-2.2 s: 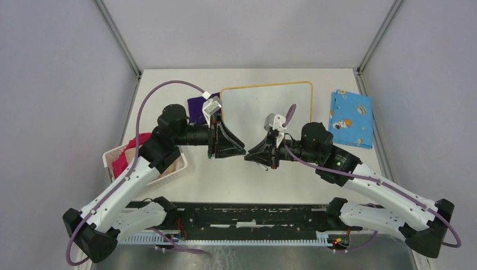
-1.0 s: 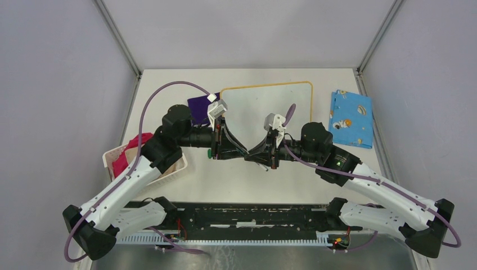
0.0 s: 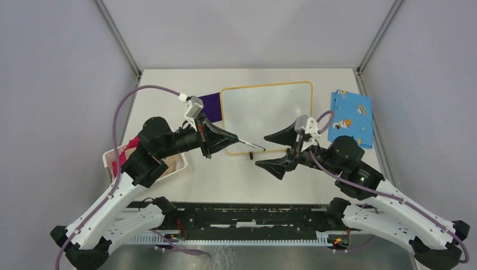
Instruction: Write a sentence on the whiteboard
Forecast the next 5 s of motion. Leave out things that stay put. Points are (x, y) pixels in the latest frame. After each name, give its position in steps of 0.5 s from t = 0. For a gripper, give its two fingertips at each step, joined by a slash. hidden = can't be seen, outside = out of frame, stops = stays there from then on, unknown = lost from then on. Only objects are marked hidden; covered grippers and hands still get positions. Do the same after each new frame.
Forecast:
white marker with green end: (249, 144) (236, 121) (231, 113) (232, 113) (233, 113) (233, 113) (236, 113) (236, 114) (237, 114) (239, 114) (241, 114)
robot's left gripper: (238, 137)/(238, 137) (221, 116)/(221, 116) (214, 111)/(214, 111) (207, 111)/(207, 111) (214, 111)/(214, 111) (214, 110)/(214, 110) (218, 111)/(218, 111) (218, 111)/(218, 111) (218, 110)/(218, 110) (222, 110)/(222, 110) (224, 110)/(224, 110)
robot's right gripper: (256, 160)/(264, 137) (259, 144)/(272, 126) (252, 138)/(268, 123) (253, 144)/(258, 120) (241, 132)/(241, 110) (244, 121)/(244, 103) (233, 118)/(234, 103) (231, 116)/(233, 107) (232, 113)/(233, 109) stops

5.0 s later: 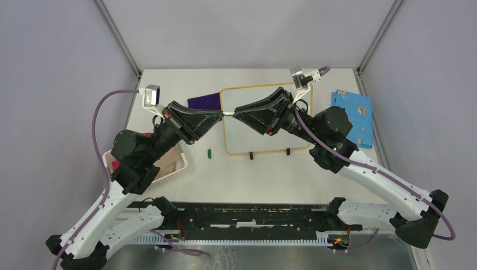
robot's right gripper: (235, 113)/(235, 109) (243, 116)/(243, 109) (247, 115)/(247, 110) (246, 115)/(246, 110) (247, 113)/(247, 108) stops

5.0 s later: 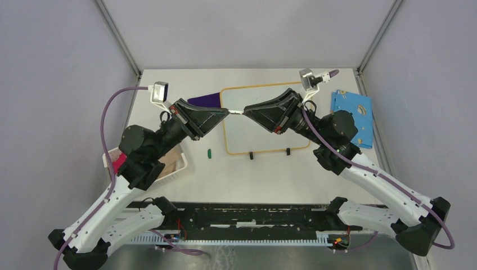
white marker with green end: (245, 113) (244, 113) (269, 108) (271, 118) (271, 128) (274, 127) (276, 128) (275, 130) (272, 131) (270, 133) (261, 134)
robot's left gripper: (228, 109)/(228, 109) (228, 109)/(228, 109) (219, 111)/(227, 114) (197, 114)/(216, 118) (201, 115)/(222, 120) (207, 116)/(228, 120) (200, 112)/(222, 112) (207, 116)/(223, 116) (217, 118)/(231, 120) (225, 127)/(235, 130) (227, 131)/(234, 134)
robot's right gripper: (245, 110)/(245, 107) (245, 110)/(245, 109) (270, 106)/(271, 105) (265, 117)/(267, 116) (270, 118)/(273, 117) (275, 120)/(277, 119) (273, 124)/(275, 123) (271, 127)/(273, 126) (270, 128)/(272, 127) (267, 130)/(269, 129) (259, 130)/(261, 129)

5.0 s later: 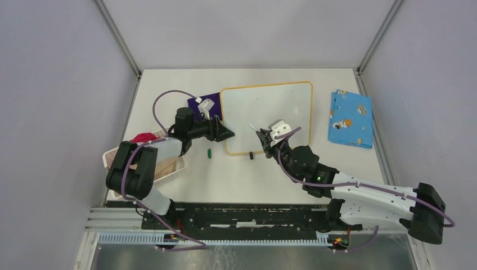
white marker with green end: (260, 134) (253, 122) (249, 117) (244, 113) (240, 109) (243, 108) (247, 108) (248, 108) (246, 108) (243, 109) (245, 115)
robot's right gripper: (257, 130)/(259, 129) (250, 117)/(252, 116) (244, 112)/(246, 111) (239, 107)/(242, 106) (237, 104)/(239, 103) (238, 104)/(240, 103) (244, 102)/(246, 101) (248, 103)/(250, 102) (244, 104)/(246, 104) (242, 105)/(244, 104) (243, 109)/(245, 109)

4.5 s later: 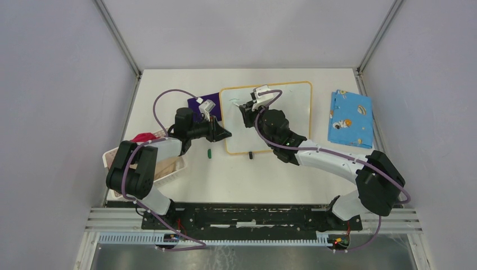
white marker with green end: (243, 109) (245, 116) (247, 119) (253, 112) (253, 113) (251, 112) (252, 114) (253, 116) (253, 115) (251, 111) (250, 112)
robot's right gripper: (242, 105)/(244, 104) (244, 110)/(246, 109) (246, 114)/(248, 113) (253, 108)/(255, 108) (251, 108)/(253, 107) (248, 108)/(250, 107) (248, 110)/(250, 109) (251, 112)/(253, 111) (252, 109)/(254, 109) (249, 106)/(251, 105) (247, 108)/(249, 107)

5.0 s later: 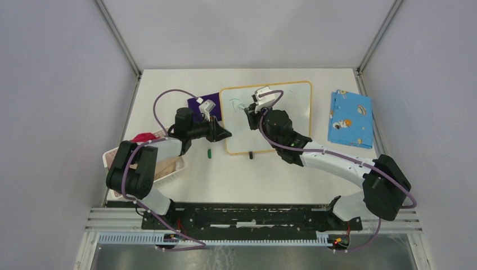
white marker with green end: (250, 112) (254, 109) (255, 108) (256, 109) (260, 116) (265, 116) (266, 114) (267, 113) (268, 113) (266, 113) (262, 111)
robot's right gripper: (247, 108)/(249, 107) (252, 104)/(254, 103) (253, 102)/(256, 101) (254, 105)/(256, 104) (258, 112)/(260, 111) (262, 111)/(265, 110) (259, 110)/(261, 109) (267, 109)/(269, 108) (266, 108)/(268, 107) (265, 108)/(267, 108) (260, 106)/(262, 106)

